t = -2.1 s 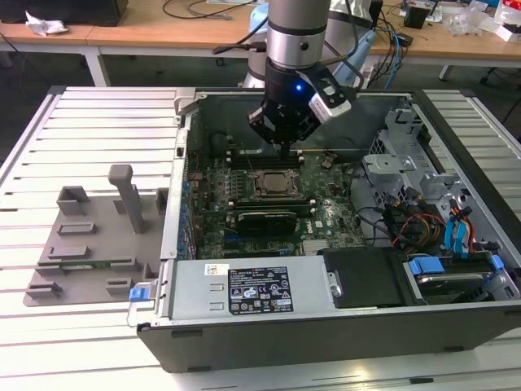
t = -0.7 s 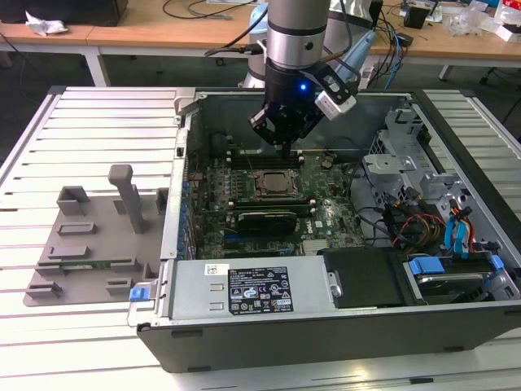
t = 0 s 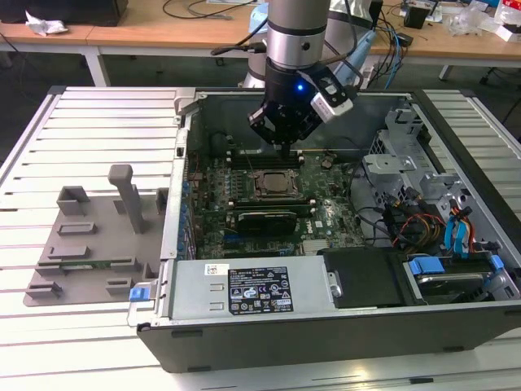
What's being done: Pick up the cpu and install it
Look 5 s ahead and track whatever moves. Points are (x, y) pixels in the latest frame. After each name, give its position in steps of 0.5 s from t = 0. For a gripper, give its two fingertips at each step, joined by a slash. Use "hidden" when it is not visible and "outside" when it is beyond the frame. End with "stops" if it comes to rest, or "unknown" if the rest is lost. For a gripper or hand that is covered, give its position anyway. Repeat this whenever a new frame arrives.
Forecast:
gripper: (282, 162)/(282, 162) (282, 163)/(282, 163) (278, 163)/(278, 163) (276, 162)/(276, 162) (272, 162)/(271, 162) (267, 162)/(267, 162) (262, 162)/(261, 162) (249, 162)/(248, 162) (237, 162)/(237, 162) (236, 157)/(236, 157) (239, 156)/(239, 156)

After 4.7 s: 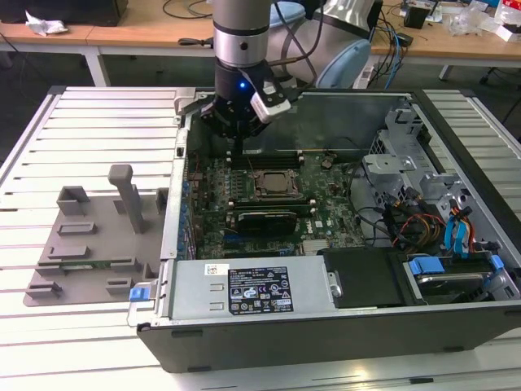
thin metal CPU socket lever: (247, 159) (252, 158) (255, 158) (264, 160) (271, 162) stops
gripper: (237, 157)/(237, 157) (241, 156)/(241, 156) (250, 156)/(250, 156) (254, 156)/(254, 156) (256, 156)/(256, 156) (258, 158)/(258, 158) (259, 159)/(259, 159) (259, 160)/(259, 160) (260, 162)/(259, 162) (260, 164)/(259, 164) (261, 166)/(261, 166)

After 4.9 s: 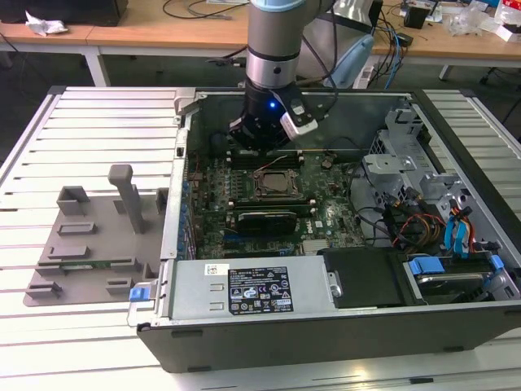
gripper: (260, 166)/(260, 166) (264, 167)/(263, 167) (269, 167)/(269, 167) (273, 168)/(273, 168) (276, 170)/(276, 170) (279, 173)/(278, 173) (281, 172)/(280, 172) (281, 170)/(281, 170) (281, 171)/(281, 171) (283, 178)/(282, 178) (283, 183)/(283, 183)

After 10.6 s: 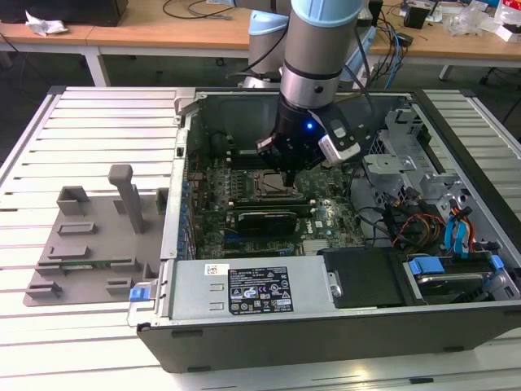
gripper: (288, 186)/(287, 186) (288, 192)/(288, 192) (289, 197)/(289, 197) (286, 195)/(286, 195) (278, 196)/(277, 196) (268, 199)/(268, 199) (257, 202)/(257, 202) (250, 201)/(250, 201) (249, 199)/(249, 199) (249, 198)/(248, 198) (251, 190)/(251, 190)

